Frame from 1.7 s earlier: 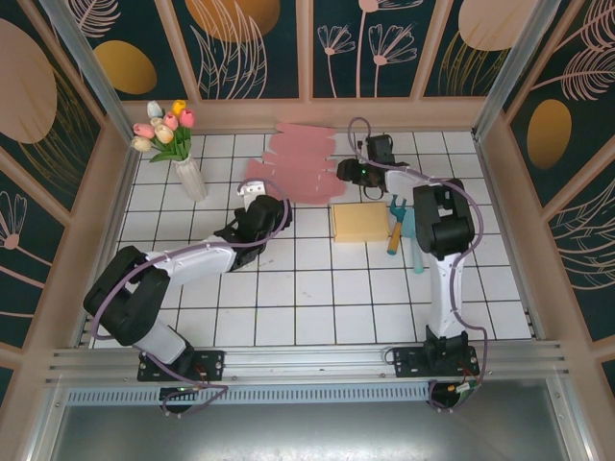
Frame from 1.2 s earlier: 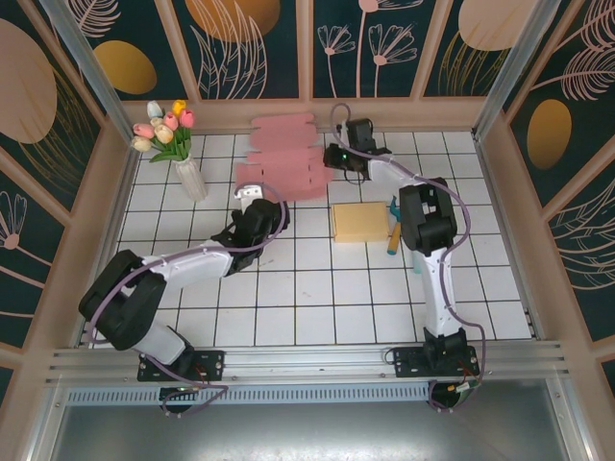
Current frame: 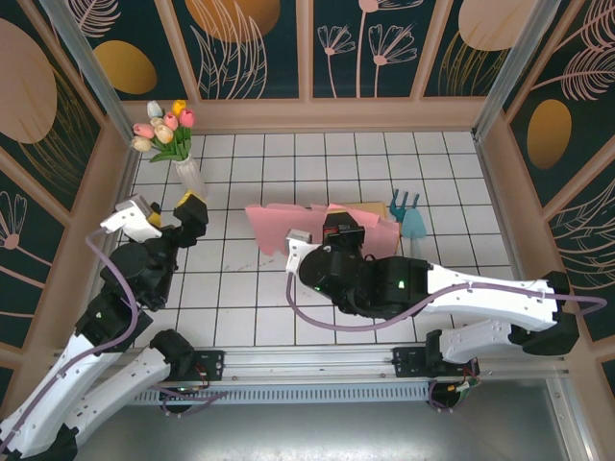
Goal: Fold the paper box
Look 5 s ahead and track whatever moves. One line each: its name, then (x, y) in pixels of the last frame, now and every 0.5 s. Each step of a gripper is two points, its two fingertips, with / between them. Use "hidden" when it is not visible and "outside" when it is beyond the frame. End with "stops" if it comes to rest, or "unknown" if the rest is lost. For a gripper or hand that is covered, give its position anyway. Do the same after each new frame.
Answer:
pink paper box: (317, 233) (298, 252) (278, 271) (266, 282) (266, 282) (266, 282) (266, 282) (272, 273) (280, 258) (289, 243) (296, 246)
robot's left gripper: (159, 204)/(192, 192) (179, 210)/(215, 200) (176, 212)/(212, 197) (194, 204)/(229, 195) (249, 212)/(273, 222) (264, 216)/(283, 231) (272, 227)/(287, 238) (281, 233)/(286, 237) (274, 235)/(274, 235) (236, 233)/(236, 233) (245, 236)/(246, 237)
robot's right gripper: (336, 212)/(336, 212) (309, 237)/(308, 236) (269, 225)/(265, 219) (301, 229)/(300, 193) (353, 192)/(394, 175) (358, 203)/(393, 196) (359, 202)/(394, 196) (360, 201)/(395, 196) (361, 203)/(396, 197) (351, 212)/(376, 203) (358, 211)/(370, 207)

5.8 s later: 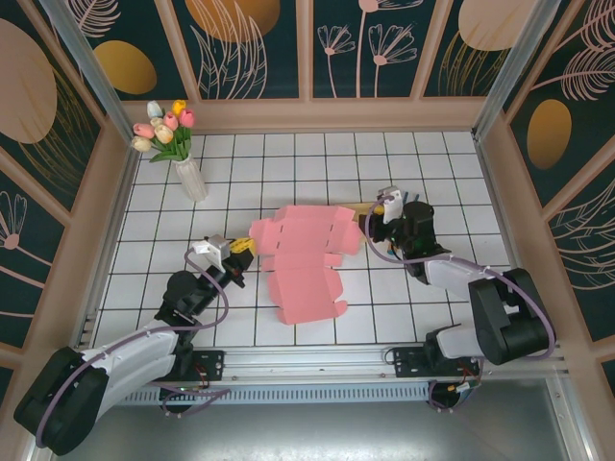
pink paper box: (305, 258) (306, 263) (307, 267) (307, 271) (308, 270) (308, 270) (308, 271) (309, 259) (313, 255) (319, 264) (318, 261)
robot's left gripper: (253, 241)/(253, 241) (255, 243)/(256, 243) (257, 244)/(258, 244) (258, 244)/(258, 245) (258, 245)/(259, 245) (259, 244)/(259, 244) (259, 244)/(259, 244) (224, 224)/(233, 224) (266, 233)/(270, 233) (276, 220)/(279, 220) (297, 224)/(300, 223)
robot's right gripper: (361, 213)/(371, 209) (339, 206)/(348, 193) (338, 218)/(340, 202) (337, 226)/(337, 211) (342, 228)/(341, 212) (340, 237)/(339, 224) (339, 232)/(339, 229) (342, 217)/(342, 217) (342, 216)/(342, 215) (345, 223)/(345, 222) (344, 222)/(344, 221)

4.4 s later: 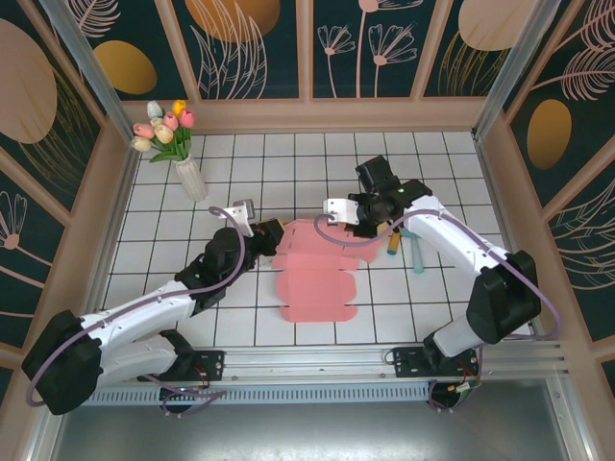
pink paper box: (319, 265) (317, 261) (321, 258) (324, 254) (325, 254) (324, 254) (322, 257) (319, 261) (312, 265) (304, 267) (299, 269)
robot's left gripper: (276, 221)/(280, 220) (298, 226)/(301, 225) (256, 226)/(263, 225) (269, 253)/(275, 255) (275, 253)/(281, 255) (271, 241)/(285, 242) (288, 238)/(299, 239) (288, 237)/(300, 239) (223, 234)/(239, 233) (221, 251)/(236, 249) (212, 250)/(227, 246)
robot's right gripper: (345, 224)/(345, 224) (344, 221)/(344, 220) (342, 223)/(342, 222) (351, 217)/(351, 216) (353, 217)/(353, 217) (352, 218)/(352, 217) (351, 218)/(352, 217) (348, 221)/(348, 221) (327, 234)/(327, 233) (327, 243)/(327, 242) (314, 228)/(314, 227)

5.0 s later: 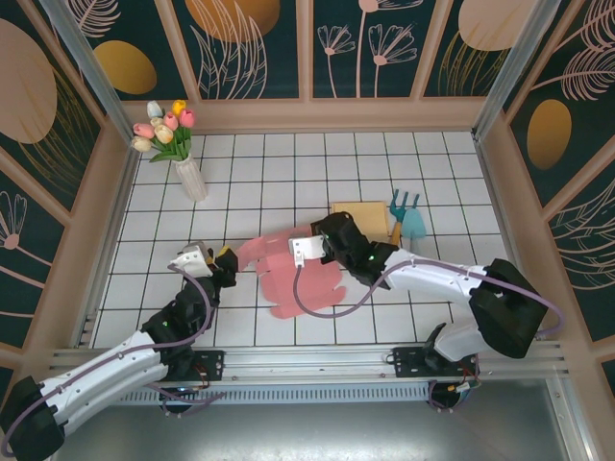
pink paper box: (299, 269) (308, 284) (313, 289) (305, 270) (309, 275) (309, 273) (310, 272) stops
robot's left gripper: (212, 250)/(227, 246) (215, 255)/(230, 252) (229, 263)/(242, 262) (214, 254)/(228, 251) (220, 257)/(233, 256) (226, 261)/(239, 260) (244, 264)/(256, 265) (249, 265)/(262, 267) (253, 267)/(267, 270) (262, 266)/(274, 270) (269, 260)/(280, 263)
robot's right gripper: (314, 227)/(314, 227) (321, 241)/(321, 240) (326, 246)/(326, 246) (317, 229)/(317, 228) (323, 245)/(323, 244) (319, 235)/(319, 234) stops

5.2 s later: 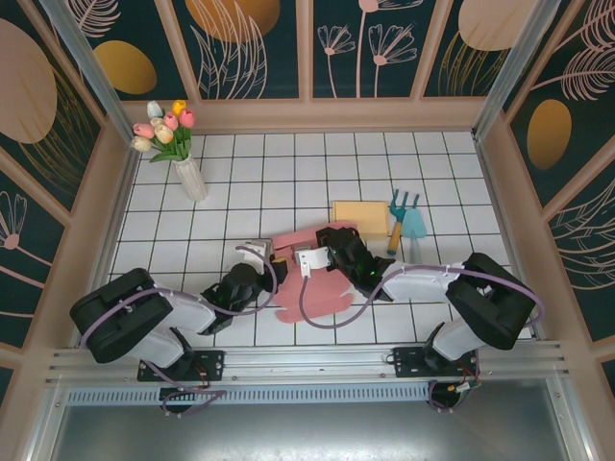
pink paper box: (314, 271) (307, 268) (301, 264) (302, 264) (301, 266) (301, 267) (300, 266) stops
robot's left gripper: (274, 256)/(285, 259) (272, 245)/(283, 247) (265, 236)/(270, 235) (265, 238)/(279, 239) (262, 251)/(280, 257) (256, 253)/(273, 257) (268, 244)/(279, 246) (264, 236)/(267, 236) (253, 242)/(271, 243) (248, 247)/(265, 249) (257, 242)/(272, 245)
robot's right gripper: (319, 234)/(319, 233) (320, 233)/(320, 233) (317, 234)/(316, 234) (316, 236)/(316, 235) (317, 237)/(317, 236) (317, 237)/(317, 237) (317, 237)/(316, 237) (313, 236)/(313, 235) (313, 238)/(313, 237) (312, 237)/(312, 237) (314, 246)/(313, 235)

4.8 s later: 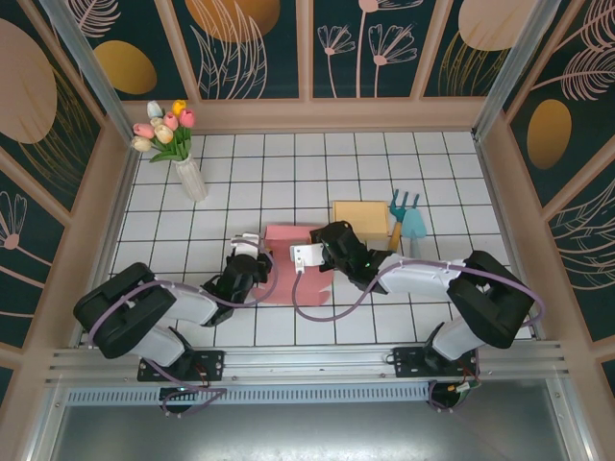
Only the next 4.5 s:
robot's left gripper: (251, 247)/(266, 249) (267, 238)/(274, 239) (268, 237)/(270, 238) (268, 237)/(270, 238) (271, 239)/(273, 240) (269, 242)/(271, 242) (268, 243)/(270, 243) (270, 244)/(272, 244) (270, 244)/(272, 244) (260, 247)/(262, 247)
robot's right gripper: (313, 240)/(313, 235) (315, 248)/(314, 235) (319, 226)/(329, 214) (320, 226)/(335, 224) (313, 231)/(327, 231) (317, 237)/(330, 236) (335, 240)/(349, 240) (328, 243)/(340, 242) (312, 244)/(323, 242) (335, 228)/(351, 219)

